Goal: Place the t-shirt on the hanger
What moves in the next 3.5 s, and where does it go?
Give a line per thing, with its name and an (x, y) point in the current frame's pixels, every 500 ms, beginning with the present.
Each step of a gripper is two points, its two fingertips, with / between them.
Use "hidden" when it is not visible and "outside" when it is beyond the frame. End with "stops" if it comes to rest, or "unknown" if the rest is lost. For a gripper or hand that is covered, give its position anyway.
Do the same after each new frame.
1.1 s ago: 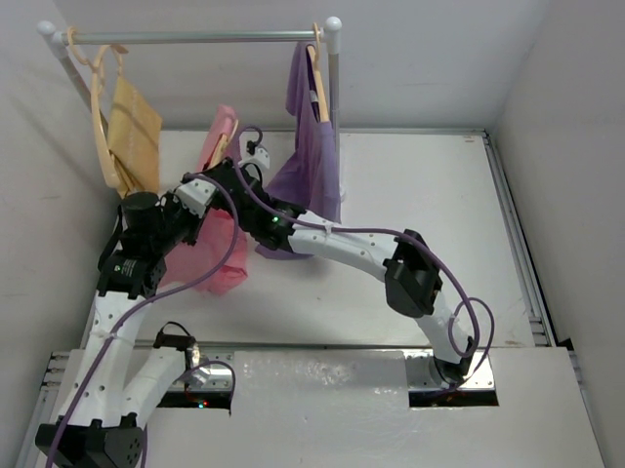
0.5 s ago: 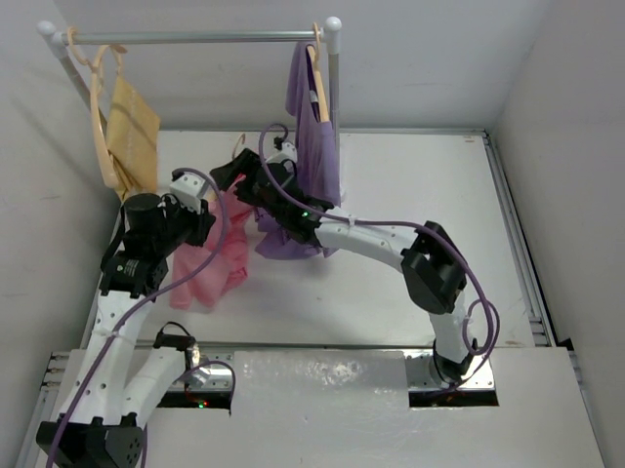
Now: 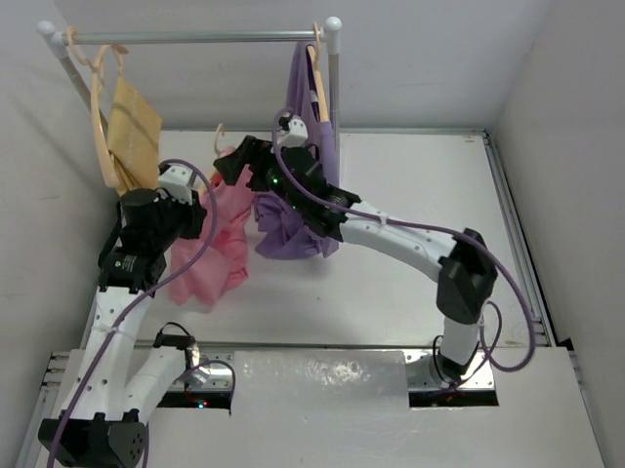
pink t-shirt: (213, 237) (199, 202) (186, 167) (188, 161) (190, 161) (193, 161) (197, 162) (198, 161)
wooden hanger: (208, 185) (184, 138) (159, 91) (162, 88) (163, 95) (166, 100) (170, 100) (171, 100)
robot's left gripper: (197, 207)/(204, 209) (153, 161)/(161, 161) (148, 126)/(157, 126) (155, 121)/(163, 121) (144, 140)/(190, 154) (170, 239)/(205, 265) (170, 268)/(199, 291) (176, 263)/(203, 288)
robot's right gripper: (217, 162)/(249, 165) (241, 209)/(274, 190) (257, 209)/(292, 186) (263, 217)/(297, 192) (270, 241)/(299, 212) (344, 305)/(371, 282) (413, 275)/(450, 279) (427, 267)/(463, 276)

